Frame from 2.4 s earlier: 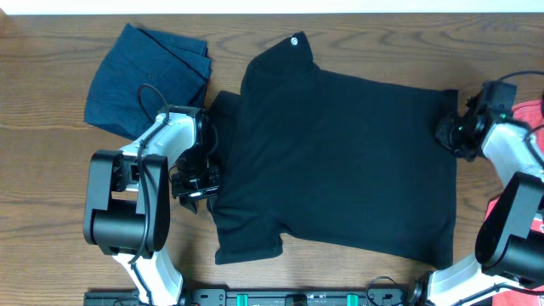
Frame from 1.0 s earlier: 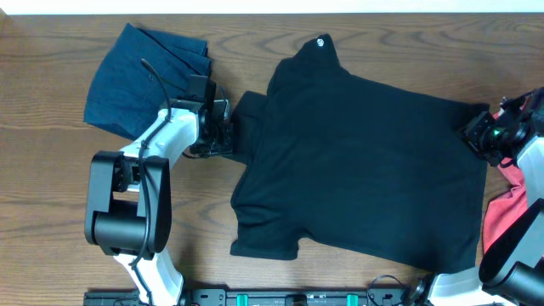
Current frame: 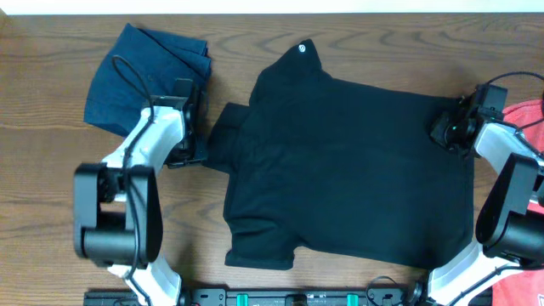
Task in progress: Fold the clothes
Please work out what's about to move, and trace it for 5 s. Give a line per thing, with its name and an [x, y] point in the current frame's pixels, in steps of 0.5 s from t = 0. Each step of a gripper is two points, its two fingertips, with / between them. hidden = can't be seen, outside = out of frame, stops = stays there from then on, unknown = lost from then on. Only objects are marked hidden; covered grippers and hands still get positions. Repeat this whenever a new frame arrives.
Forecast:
robot's left gripper: [178, 164]/[189, 163] [200, 147]/[220, 146] [217, 149]/[236, 149] [215, 149]/[239, 149] [223, 118]/[249, 119] [242, 130]/[264, 134] [237, 142]/[258, 147] [230, 96]/[260, 104] [240, 87]/[265, 96] [249, 82]/[255, 84] [223, 78]/[230, 80]
robot's right gripper: [435, 134]/[439, 137] [443, 117]/[449, 122] [433, 110]/[433, 110] [430, 90]/[430, 90] [474, 65]/[480, 72] [461, 117]/[470, 126] [441, 153]/[451, 160] [430, 206]/[434, 210] [430, 215]/[433, 219] stops

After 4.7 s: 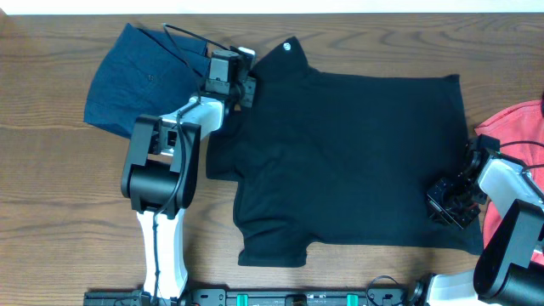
robot's left gripper: [242, 80]/[243, 81] [210, 81]/[233, 86] [179, 94]/[222, 101] [197, 182]/[233, 180] [223, 209]/[244, 206] [214, 220]/[221, 218] [204, 209]/[222, 204] [215, 223]/[240, 216] [204, 217]/[239, 215] [214, 227]/[251, 232] [227, 254]/[263, 259]
robot's right gripper: [431, 216]/[434, 219] [431, 215]/[435, 219] [466, 153]/[476, 163] [464, 115]/[472, 123] [423, 110]/[430, 115] [424, 124]/[424, 124] [436, 120]/[440, 123] [449, 101]/[463, 113] [442, 115]/[459, 129] [430, 143]/[450, 161] [432, 158]/[452, 177]

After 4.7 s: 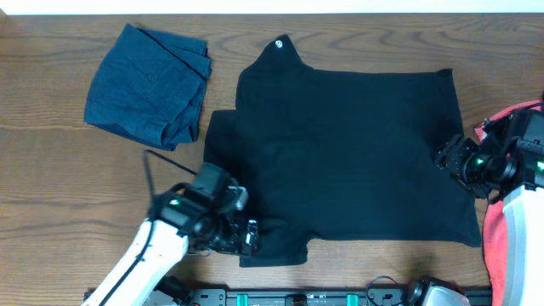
black t-shirt: [337, 153] [337, 153] [337, 153] [337, 153] [337, 153] [337, 153] [336, 150] [332, 154] [332, 148] [334, 136] [335, 131]
robot's left gripper: [223, 242]/[259, 248] [229, 261]/[259, 263] [244, 263]/[245, 263] [237, 245]/[238, 245] [237, 245]/[238, 245] [233, 250]/[234, 250] [235, 242]/[236, 242] [227, 252]/[228, 252] [238, 225]/[239, 225] [253, 164]/[254, 164] [255, 138]/[256, 138]
robot's right gripper: [432, 153]/[453, 172] [429, 163]/[448, 182] [443, 168]/[463, 190] [482, 212]/[494, 240] [467, 227]/[475, 250] [468, 239]/[468, 239] [485, 220]/[485, 220] [484, 213]/[484, 213] [492, 202]/[492, 202] [484, 176]/[484, 176] [481, 153]/[481, 153]

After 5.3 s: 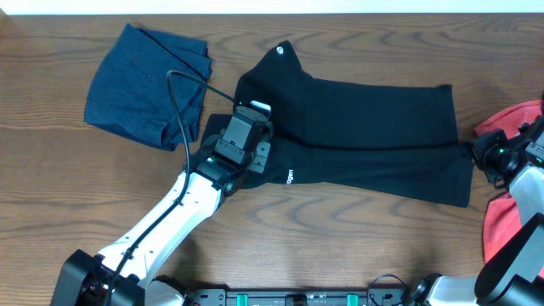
black t-shirt: [335, 131] [334, 130] [334, 129] [334, 129] [333, 129] [331, 130] [330, 131] [331, 134] [332, 138] [333, 141] [333, 143]
robot's left gripper: [249, 137]/[252, 137] [242, 121]/[245, 121] [224, 116]/[250, 124] [203, 153]/[234, 159] [237, 172]/[246, 173] [230, 164]/[231, 164] [230, 164]/[231, 164] [227, 167]/[228, 167] [219, 148]/[220, 148] [200, 163]/[225, 168] [216, 180]/[217, 180]
robot's right gripper: [474, 145]/[474, 145] [471, 135]/[471, 135] [460, 122]/[469, 136] [465, 169]/[477, 192] [465, 177]/[477, 200] [458, 178]/[470, 195] [456, 196]/[456, 196] [475, 206]/[475, 206] [482, 208]/[482, 208] [482, 209]/[483, 209] [467, 199]/[477, 214]

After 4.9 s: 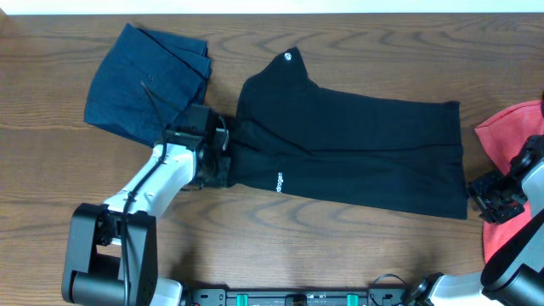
black t-shirt: [333, 143] [334, 145] [335, 152] [334, 156] stops
robot's left gripper: [214, 180]/[218, 180] [217, 176]/[218, 176] [205, 184]/[206, 184] [196, 186]/[216, 189] [255, 163]/[274, 168] [272, 165]/[288, 171] [283, 168]/[285, 169] [291, 133]/[295, 136] [265, 156]/[282, 167] [269, 152]/[282, 160] [286, 131]/[287, 131]
robot's right gripper: [470, 199]/[480, 214] [460, 213]/[460, 213] [477, 223]/[477, 223] [481, 208]/[486, 218] [480, 160]/[486, 174] [476, 160]/[482, 174] stops

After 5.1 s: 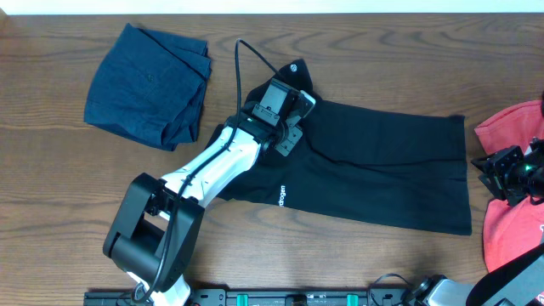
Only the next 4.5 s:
black t-shirt: [333, 158] [333, 158] [333, 158] [333, 158] [333, 158] [333, 158] [333, 158] [331, 160] [326, 166] [321, 172]
robot's left gripper: [288, 127]/[288, 127] [262, 133]/[289, 158] [238, 162]/[272, 180] [212, 169]/[249, 179] [199, 179]/[238, 187] [175, 189]/[213, 183] [190, 191]/[212, 184] [187, 199]/[188, 198] [167, 204]/[180, 200] [175, 179]/[201, 172]
robot's right gripper: [474, 161]/[480, 175] [474, 157]/[484, 173] [449, 177]/[457, 189] [457, 186]/[460, 191] [462, 200]/[472, 220] [444, 221]/[454, 239] [456, 228]/[456, 228] [461, 233]/[461, 233] [461, 238]/[466, 249] [469, 185]/[476, 197]

